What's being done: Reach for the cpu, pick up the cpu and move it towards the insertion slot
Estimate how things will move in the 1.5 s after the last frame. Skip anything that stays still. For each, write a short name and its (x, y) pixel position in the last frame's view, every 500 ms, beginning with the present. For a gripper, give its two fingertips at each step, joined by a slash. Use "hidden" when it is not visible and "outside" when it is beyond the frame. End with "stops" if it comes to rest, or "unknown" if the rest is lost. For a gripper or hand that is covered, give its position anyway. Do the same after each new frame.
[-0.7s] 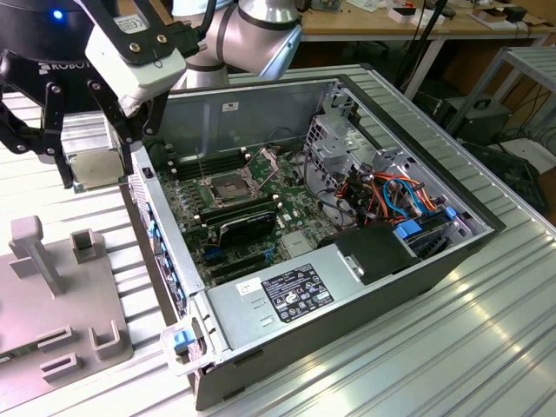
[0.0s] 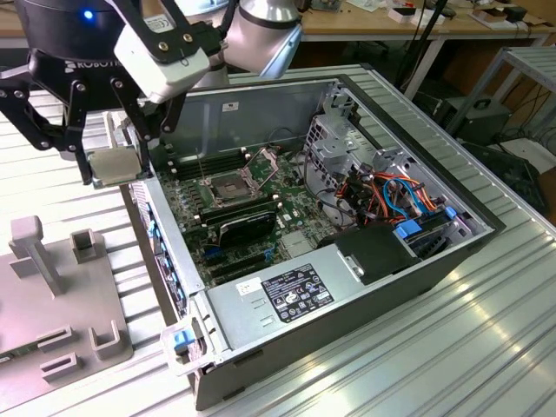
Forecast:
beige square CPU: (116, 167) (124, 165) (131, 163) (138, 162)
gripper: (143, 180)/(95, 190) (151, 178)/(104, 188) (158, 176)/(112, 186) (165, 175)/(119, 184)

